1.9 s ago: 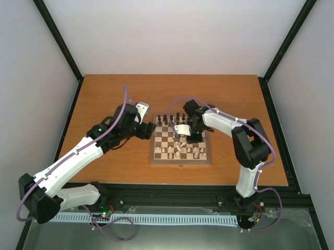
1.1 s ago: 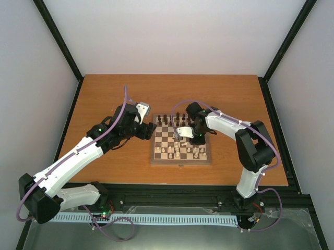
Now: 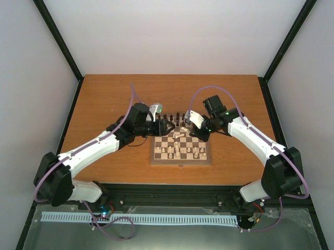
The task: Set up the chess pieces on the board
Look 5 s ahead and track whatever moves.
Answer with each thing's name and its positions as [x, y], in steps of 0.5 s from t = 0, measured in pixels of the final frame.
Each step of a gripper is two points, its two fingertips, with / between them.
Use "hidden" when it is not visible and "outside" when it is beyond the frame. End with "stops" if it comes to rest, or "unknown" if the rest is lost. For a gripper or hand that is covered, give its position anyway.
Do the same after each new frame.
white chess bishop: [185, 129] [186, 133] [187, 134] [188, 134] [202, 126] [206, 125] [206, 125] [205, 125] [204, 127] [203, 130] hidden
robot's left gripper: [166, 126]/[174, 126] [177, 133]/[183, 132] [182, 133]/[185, 133] [182, 133]/[184, 133] [186, 143]/[188, 144] [185, 146]/[187, 147] [182, 147]/[184, 149] [181, 149]/[184, 152] [183, 143]/[188, 147] [173, 133]/[181, 136] [186, 135]/[191, 135]
robot's right gripper: [191, 135]/[192, 133] [190, 137]/[191, 135] [190, 138]/[191, 136] [193, 137]/[194, 135] [205, 129]/[207, 127] [208, 128]/[210, 126] [207, 128]/[209, 127] [207, 129]/[209, 127] [206, 130]/[208, 129] [202, 135]/[203, 134] [191, 139]/[192, 136]

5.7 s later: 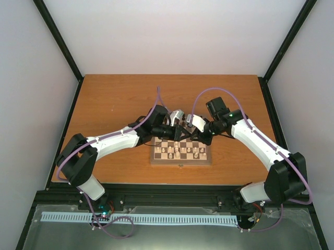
white chess bishop: hidden [184, 127] [180, 120] [179, 117] [179, 116] [180, 117] [178, 125] [174, 139] hidden hidden hidden
robot's left gripper: [189, 136]/[191, 136] [179, 126]/[181, 127] [174, 119]/[176, 120] [175, 115]/[177, 116] [177, 115]/[179, 116] [176, 117]/[180, 118] [151, 110]/[163, 111] [128, 123]/[141, 125] [124, 123]/[137, 124] stops
robot's right gripper: [191, 139]/[192, 137] [190, 125]/[195, 117] [183, 119]/[185, 116] [181, 117]/[181, 117] [181, 117]/[181, 117] [181, 117]/[181, 117] [184, 121]/[184, 120] [178, 143]/[179, 141] [188, 149]/[189, 147] [190, 155]/[190, 153] [190, 156]/[190, 154]

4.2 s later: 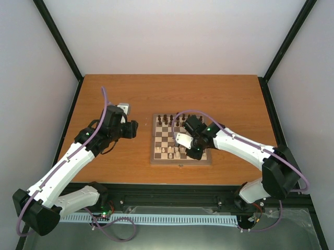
robot's left gripper: [124, 123]/[137, 124] [124, 123]/[137, 124] [124, 123]/[137, 125] [124, 123]/[137, 125] [145, 131]/[153, 133] [169, 132]/[176, 136] [177, 130]/[182, 135] [174, 134]/[179, 139] [174, 136]/[178, 139] [177, 136]/[181, 139] [178, 135]/[182, 139]
robot's right gripper: [189, 153]/[189, 151] [190, 155]/[190, 153] [190, 156]/[191, 154] [189, 157]/[191, 151] [197, 141]/[201, 136] [199, 138]/[204, 132] [206, 135]/[211, 129] [205, 135]/[211, 130] [205, 137]/[210, 132] [198, 132]/[203, 128] [193, 129]/[197, 127]

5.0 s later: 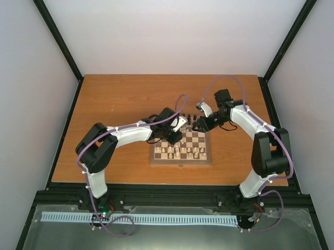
robot's left gripper: [178, 135]/[182, 138] [179, 134]/[183, 137] [175, 127]/[181, 131] [157, 121]/[167, 125] [137, 123]/[149, 127] [137, 123]/[148, 126] [138, 123]/[149, 127] [138, 124]/[150, 127] [139, 124]/[150, 128] [139, 124]/[150, 128] [161, 124]/[170, 123]
robot's right gripper: [193, 129]/[197, 127] [191, 131]/[196, 130] [200, 126]/[203, 122] [196, 129]/[198, 125] [194, 129]/[195, 125] [194, 130]/[196, 126] [194, 130]/[195, 125] [193, 131]/[195, 127] [192, 131]/[194, 127] [194, 134]/[195, 132] [190, 135]/[191, 132]

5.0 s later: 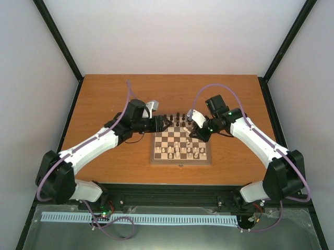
robot's left gripper: [163, 124]/[171, 124] [181, 131]/[186, 130] [184, 131]/[187, 131] [184, 131]/[186, 131] [173, 133]/[176, 134] [182, 148]/[184, 151] [185, 150]/[188, 152] [186, 149]/[188, 152] [186, 150]/[188, 153] [185, 149]/[188, 152] [184, 149]/[188, 154]
robot's right gripper: [190, 136]/[191, 133] [189, 139]/[190, 137] [189, 139]/[190, 137] [188, 140]/[191, 135] [195, 134]/[201, 127] [200, 132]/[206, 125] [201, 132]/[207, 126] [201, 132]/[207, 126] [201, 133]/[207, 127] [200, 133]/[207, 127] [200, 135]/[206, 129]

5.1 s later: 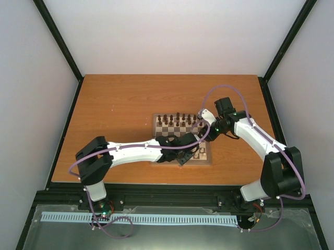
white chess pawn: hidden [188, 142] [187, 142] hidden hidden [184, 133] [182, 135] [182, 135] [182, 133] stops
robot's left gripper: [183, 148]/[188, 153] [154, 120]/[166, 127] [137, 122]/[150, 127] [138, 122]/[151, 128] [138, 123]/[151, 128] [160, 126]/[169, 126] [179, 129]/[184, 129] [181, 131]/[185, 130] [184, 130]/[186, 129] stops
robot's right gripper: [199, 136]/[205, 130] [191, 144]/[196, 138] [185, 143]/[190, 138] [188, 145]/[191, 140] [189, 143]/[191, 141] [186, 136]/[188, 135] [183, 138]/[184, 136] [183, 137]/[184, 135] [184, 136]/[185, 134] [184, 133]/[185, 131] [184, 132]/[185, 130]

